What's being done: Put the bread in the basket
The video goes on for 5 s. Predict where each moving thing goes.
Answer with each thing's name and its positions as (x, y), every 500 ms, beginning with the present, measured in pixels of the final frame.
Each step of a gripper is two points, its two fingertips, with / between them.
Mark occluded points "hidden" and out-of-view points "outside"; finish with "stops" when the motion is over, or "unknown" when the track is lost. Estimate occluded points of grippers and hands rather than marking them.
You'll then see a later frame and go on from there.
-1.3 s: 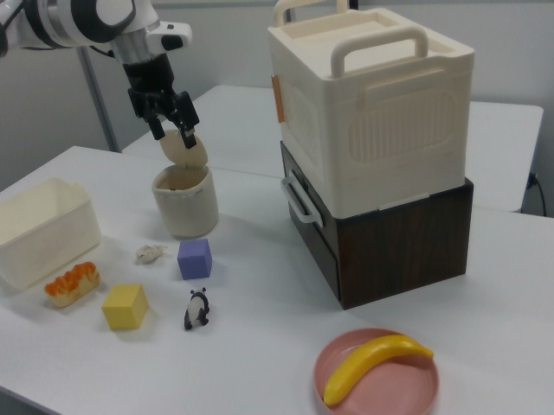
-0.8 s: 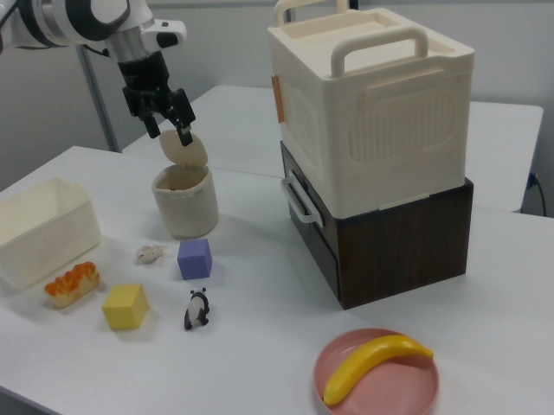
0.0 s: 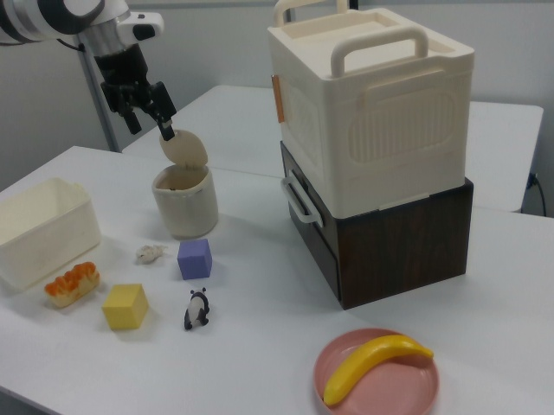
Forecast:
gripper: (169, 139)/(139, 134) (168, 142)/(138, 136) (167, 145)/(137, 139) (166, 146)/(135, 140) (142, 177)/(110, 178) (117, 205)/(83, 211) (103, 211)/(65, 220) (91, 216)/(50, 229) (89, 225)/(47, 240) (92, 227)/(50, 243) (92, 249)/(50, 265)

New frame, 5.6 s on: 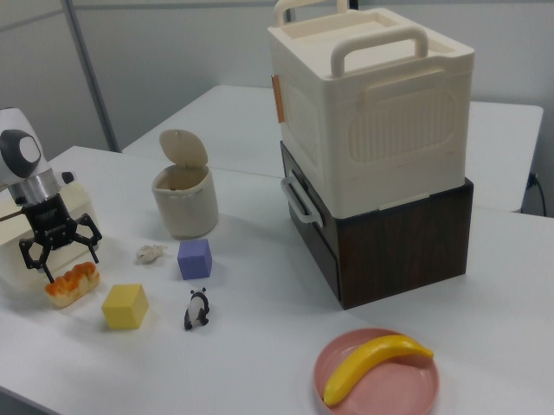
orange-topped bread loaf: (73, 284) (73, 284) (71, 285) (70, 285) (67, 285) (63, 284) (60, 284) (66, 285) (72, 286) (77, 285) (78, 242)
gripper: (96, 264)/(54, 282) (99, 261)/(59, 281) (96, 265)/(64, 272) (90, 277)/(65, 277) (79, 278)/(53, 280) (81, 278)/(53, 280) (82, 278)/(55, 280) (87, 279)/(62, 281) (78, 280)/(75, 281) (77, 280)/(76, 281) (83, 241)/(82, 241)

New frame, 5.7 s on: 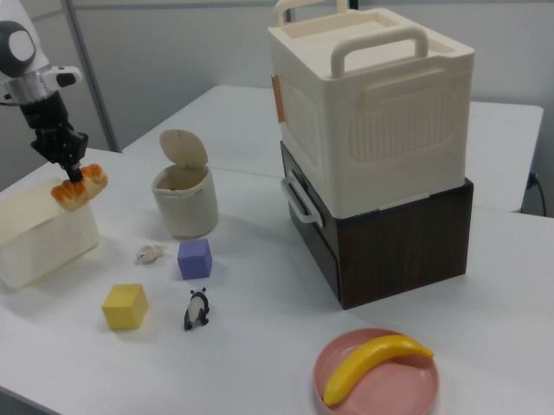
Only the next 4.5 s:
orange-topped bread loaf: (80, 188) hidden hidden hidden hidden (17, 237) stops
gripper: (80, 181)/(79, 181) (32, 186)/(30, 186) (16, 186)/(14, 186) (26, 183)/(13, 184) (39, 179)/outside (68, 157)/(30, 159) (182, 144)/(150, 141) (211, 155)/(180, 150) (191, 150)/(159, 146) (179, 147)/(147, 145)

